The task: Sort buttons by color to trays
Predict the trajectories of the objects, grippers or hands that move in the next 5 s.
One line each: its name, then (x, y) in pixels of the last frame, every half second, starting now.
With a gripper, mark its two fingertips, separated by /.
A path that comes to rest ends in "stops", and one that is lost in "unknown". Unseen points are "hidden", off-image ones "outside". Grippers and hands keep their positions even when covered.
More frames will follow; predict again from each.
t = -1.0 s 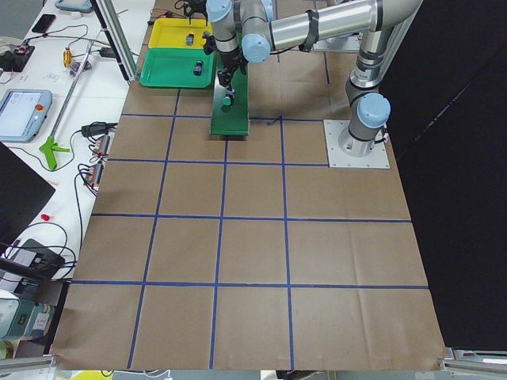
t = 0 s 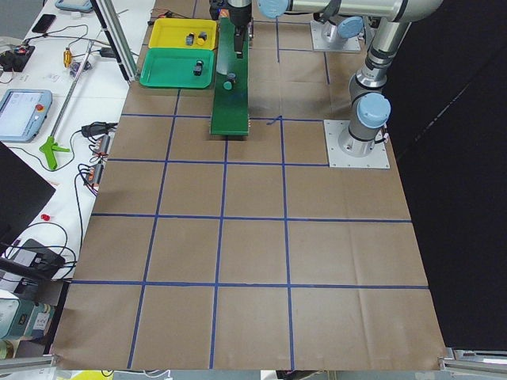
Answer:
green push button: (230, 82) (230, 75) (230, 68) (230, 61) (230, 54) (227, 42) (225, 30) (217, 23) (192, 27) (187, 49) (185, 68)
robot's right gripper: (236, 16)/(218, 15) (242, 33)/(224, 32) (242, 58)/(224, 54) (244, 64)/(226, 62) (241, 55)/(224, 52) (237, 51)/(229, 50) (234, 39)/(227, 38) (221, 21)/(213, 19) (195, 30)/(187, 28) (185, 51)/(177, 49) (193, 48)/(175, 45)

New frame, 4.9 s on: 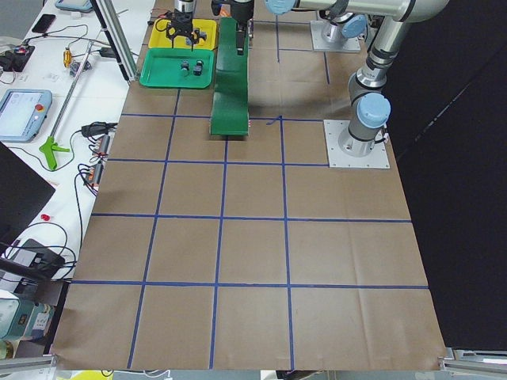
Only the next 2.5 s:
robot's right gripper: (191, 52)/(175, 48) (204, 29)/(186, 25) (223, 2)/outside outside outside outside

